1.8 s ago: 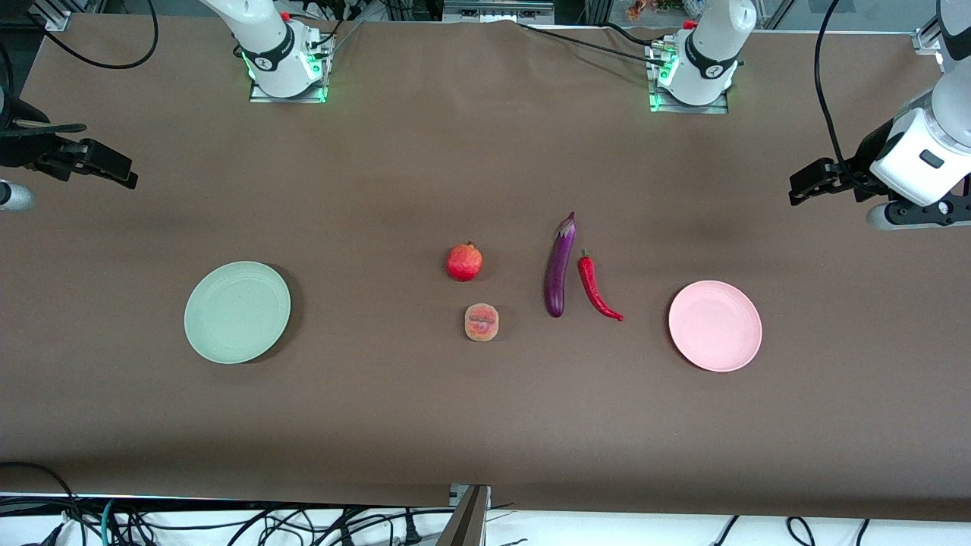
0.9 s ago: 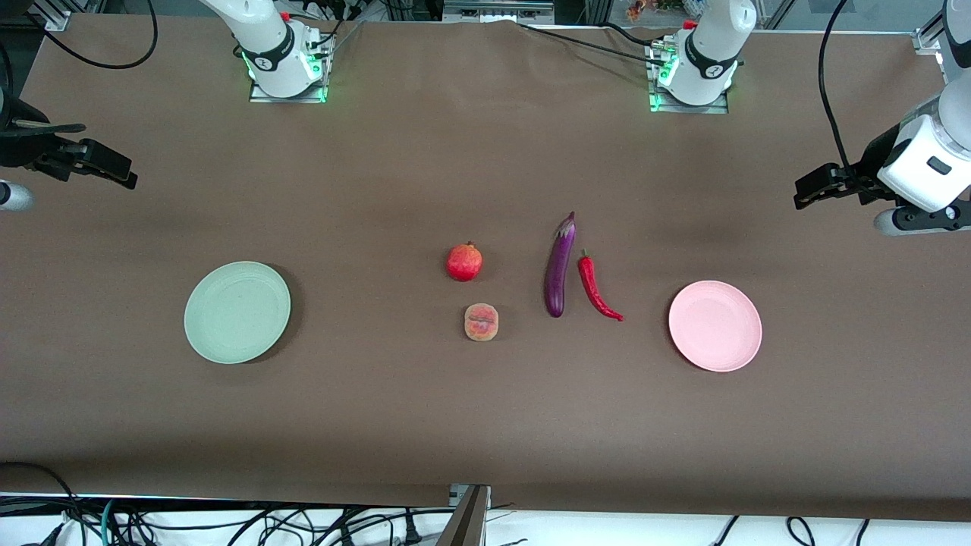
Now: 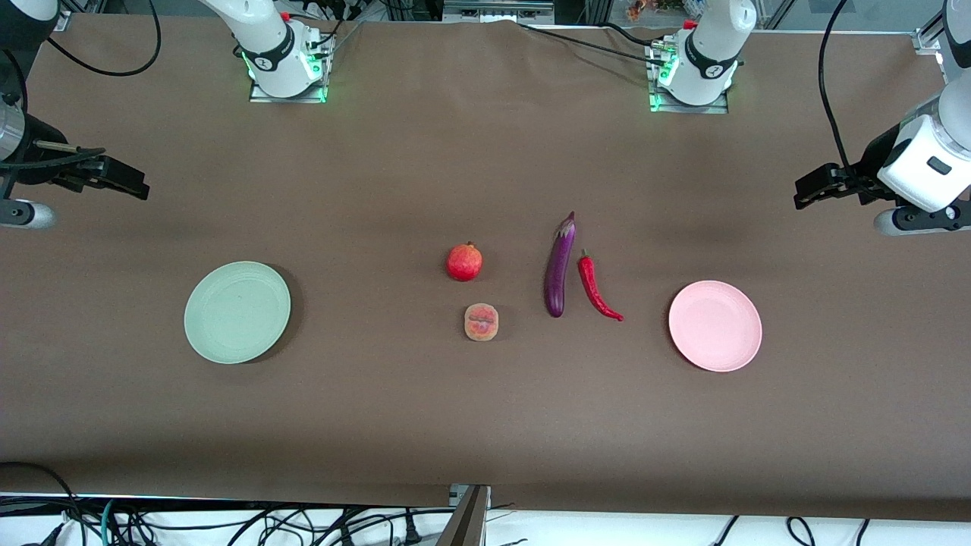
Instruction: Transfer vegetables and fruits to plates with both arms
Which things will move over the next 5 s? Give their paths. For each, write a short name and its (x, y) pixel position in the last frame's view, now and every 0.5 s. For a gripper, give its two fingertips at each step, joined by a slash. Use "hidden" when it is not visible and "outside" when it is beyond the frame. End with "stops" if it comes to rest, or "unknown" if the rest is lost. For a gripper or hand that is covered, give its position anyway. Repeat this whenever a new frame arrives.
red pomegranate: (464, 262) (464, 262) (464, 262) (464, 262) (464, 262) (464, 262) (464, 262) (464, 262) (464, 262) (458, 265) (410, 276)
robot's left gripper: (796, 203)/(855, 199) (797, 203)/(856, 199) (798, 204)/(857, 199) (798, 203)/(857, 199) (794, 204)/(852, 199) (760, 221)/(814, 218) (750, 225)/(803, 223) (687, 241)/(734, 242) (634, 247)/(677, 251) (606, 264)/(647, 268) (586, 269)/(624, 274)
robot's right gripper: (83, 187)/(143, 194) (112, 204)/(169, 210) (229, 254)/(281, 259) (333, 268)/(378, 277) (410, 263)/(451, 275) (436, 266)/(474, 278) (439, 265)/(476, 277) (448, 259)/(485, 270) (448, 258)/(486, 267) (449, 262)/(481, 268) (390, 270)/(426, 272)

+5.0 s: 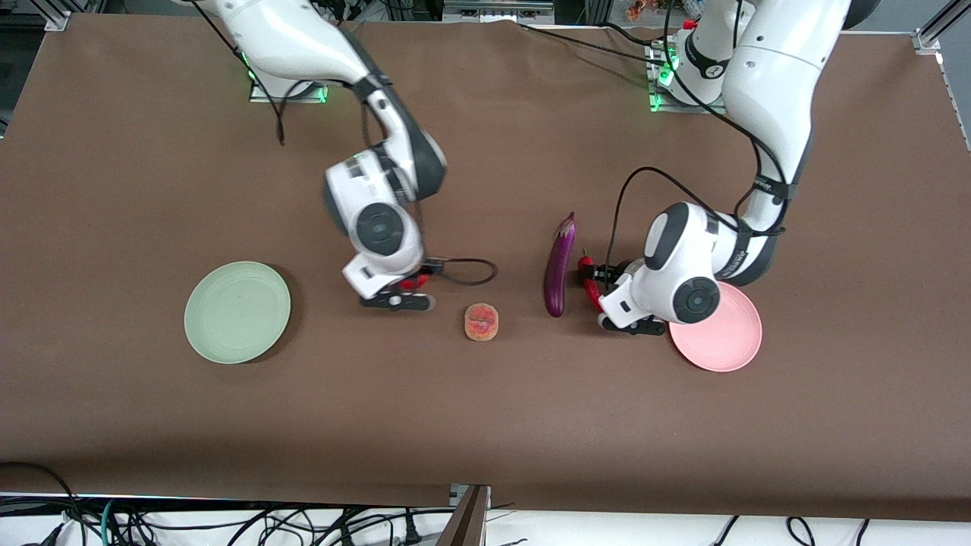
red pomegranate: (408, 276) (266, 293) (199, 296) (203, 308) stops
red chili pepper: (595, 290) (595, 290) (595, 290) (611, 291) (681, 297) (701, 320) (696, 322) stops
robot's left gripper: (586, 269)/(624, 274) (574, 278)/(610, 285) (582, 284)/(598, 288) (594, 284)/(600, 286) (671, 291)/(678, 294) (688, 310)/(695, 315) (686, 306)/(711, 326) (689, 292)/(725, 316) (677, 273)/(720, 287) (620, 254)/(661, 271) (589, 263)/(626, 276)
robot's right gripper: (388, 270)/(424, 272) (247, 295)/(284, 291) (183, 297)/(218, 294) (187, 310)/(221, 309) (185, 316)/(225, 315) (212, 314)/(255, 311) (326, 313)/(370, 317) (414, 308)/(455, 317) (444, 309)/(483, 318) (459, 309)/(498, 317) (466, 313)/(497, 319)

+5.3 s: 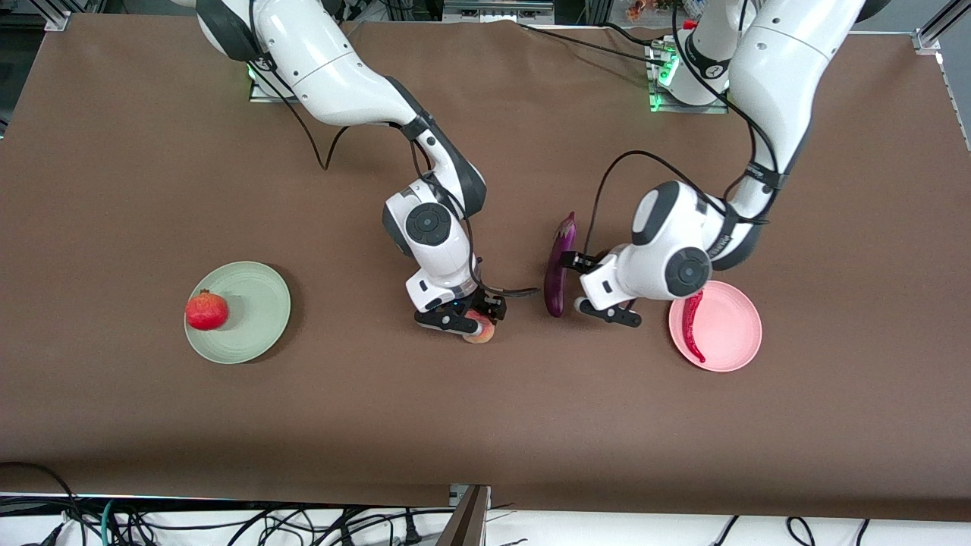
pink-yellow peach: (478, 325) (379, 323) (278, 323) (255, 316) stops
purple eggplant: (560, 267) (560, 267) (560, 267) (614, 263) (683, 279) (738, 307) (730, 316) (738, 318) stops
robot's left gripper: (564, 262)/(600, 274) (539, 261)/(574, 270) (545, 264)/(560, 268) (594, 254)/(609, 258) (697, 272)/(712, 277) (737, 301)/(749, 313) (729, 306)/(752, 333) (726, 290)/(762, 323) (782, 229)/(838, 253) (817, 198)/(880, 193) (815, 168)/(879, 170)
robot's right gripper: (463, 315)/(493, 321) (370, 317)/(404, 320) (253, 313)/(288, 310) (230, 305)/(263, 302) (223, 307)/(264, 303) (171, 279)/(219, 275) (98, 244)/(157, 239) (16, 199)/(85, 200) (42, 188)/(109, 184) stops

